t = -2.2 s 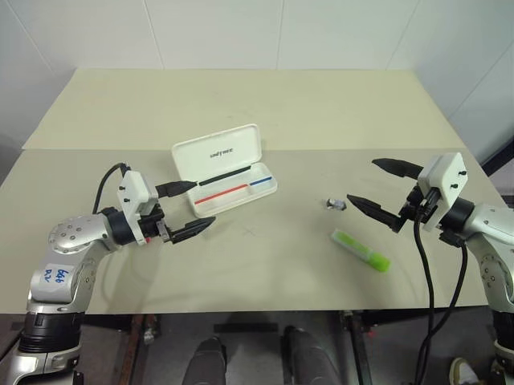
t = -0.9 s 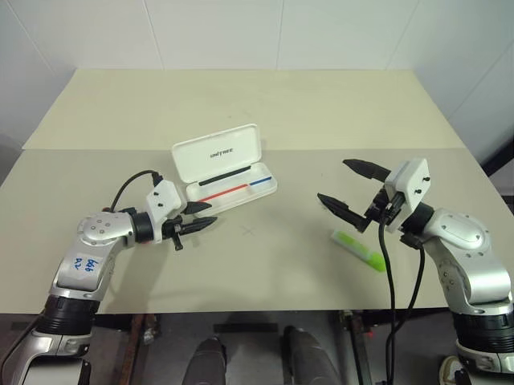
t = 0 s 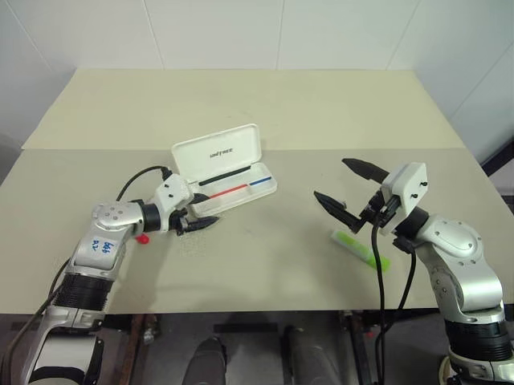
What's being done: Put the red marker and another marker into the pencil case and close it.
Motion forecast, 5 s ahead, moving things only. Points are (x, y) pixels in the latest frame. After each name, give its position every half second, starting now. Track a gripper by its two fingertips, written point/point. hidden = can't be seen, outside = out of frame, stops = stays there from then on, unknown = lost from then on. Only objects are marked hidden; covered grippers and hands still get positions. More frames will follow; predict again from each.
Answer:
white pencil case: (224, 170) (225, 171) (225, 171) (235, 180) (243, 195) (244, 202) stops
left gripper: (210, 197)/(220, 217) (215, 200)/(223, 216) (220, 204)/(225, 214) (227, 215)/(231, 222) (231, 230)/(232, 241) (230, 232)/(230, 254) (208, 207)/(222, 238) (150, 194)/(187, 208) (98, 218)/(139, 210) (120, 233)/(151, 219) (119, 232)/(135, 223)
right gripper: (341, 160)/(314, 191) (340, 161)/(314, 194) (338, 164)/(313, 198) (332, 174)/(312, 212) (330, 181)/(311, 219) (327, 181)/(309, 220) (321, 181)/(304, 219) (314, 182)/(298, 218) (309, 180)/(295, 217) stops

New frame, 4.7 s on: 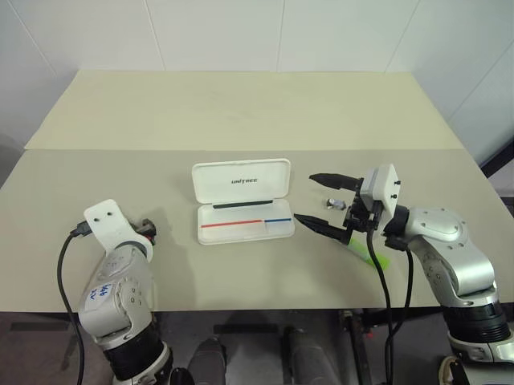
red-capped marker: (126, 225) (120, 226) (141, 144) (215, 188) (240, 209) (245, 205) (246, 209) (244, 211) (243, 209) stops
left gripper: (124, 235)/(147, 221) (115, 229)/(127, 225) (131, 153)/(147, 154) (207, 185)/(214, 197) (234, 204)/(237, 216) (241, 201)/(242, 213) (244, 201)/(245, 215) (234, 201)/(235, 223) (217, 203)/(218, 236) (199, 205)/(200, 248) (195, 201)/(195, 247)
right gripper: (308, 176)/(294, 214) (310, 177)/(294, 214) (311, 177)/(295, 214) (321, 174)/(303, 211) (322, 180)/(306, 223) (311, 191)/(298, 237) (314, 188)/(299, 233) (328, 197)/(313, 238) (352, 213)/(336, 247) (375, 229)/(358, 257) (372, 240)/(359, 258)

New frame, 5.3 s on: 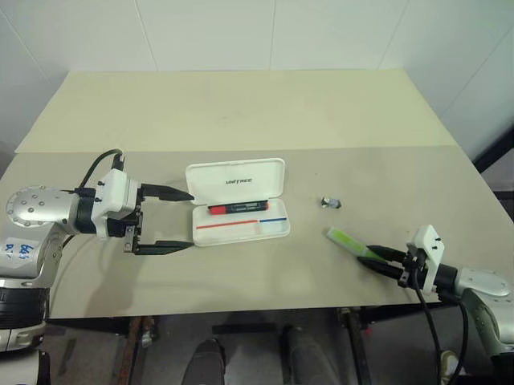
green highlighter: (357, 248) (319, 239) (273, 230) (226, 221) (218, 229) (214, 233) (218, 234) stops
left gripper: (194, 198)/(194, 244) (187, 203)/(187, 247) (180, 209)/(182, 252) (173, 216)/(176, 257) (173, 216)/(177, 258) (176, 218)/(179, 259) (178, 216)/(182, 256) (181, 213)/(186, 254) (187, 211)/(192, 252) (191, 209)/(196, 250) (192, 208)/(197, 249)
right gripper: (366, 246)/(357, 257) (330, 235)/(322, 248) (284, 223)/(278, 239) (238, 211)/(234, 229) (226, 218)/(225, 237) (225, 220)/(225, 238) (247, 204)/(244, 230) (269, 189)/(263, 222) (320, 187)/(309, 217) (322, 192)/(312, 219) (320, 198)/(314, 211)

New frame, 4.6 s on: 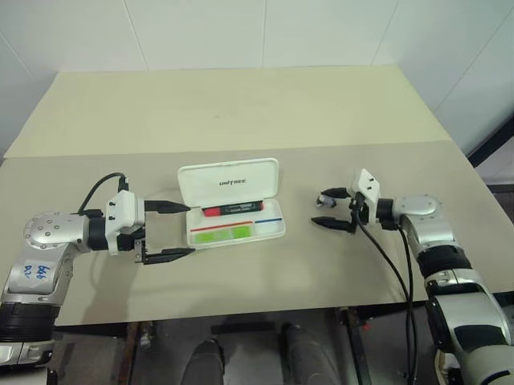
white pencil case: (230, 203) (230, 203) (230, 203) (230, 203) (230, 203) (233, 204) (233, 204) (233, 204) (235, 204) (238, 205) (240, 215)
small grey-white eraser: (326, 201) (325, 204) (295, 214) (271, 222) (267, 225) (267, 228) (266, 229) (267, 229) (269, 229) stops
left gripper: (191, 209)/(196, 249) (193, 208)/(198, 249) (194, 208)/(198, 249) (194, 208)/(199, 249) (194, 208)/(199, 249) (194, 207)/(200, 248) (191, 214)/(194, 234) (174, 190)/(175, 194) (175, 169)/(177, 172) (190, 168)/(192, 172) (196, 181)/(197, 184)
right gripper: (320, 192)/(311, 219) (320, 200)/(315, 209) (289, 209)/(285, 219) (264, 217)/(262, 228) (256, 214)/(258, 231) (265, 193)/(265, 229) (296, 186)/(292, 227) (317, 185)/(310, 225) (319, 181)/(310, 220) stops

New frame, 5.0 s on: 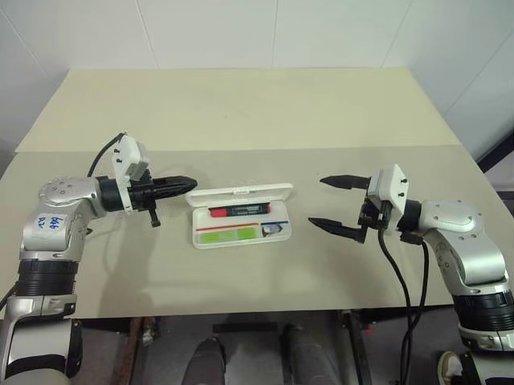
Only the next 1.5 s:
left gripper: (196, 181)/(197, 184) (214, 210)/(214, 214) (226, 229)/(226, 232) (226, 229)/(226, 233)

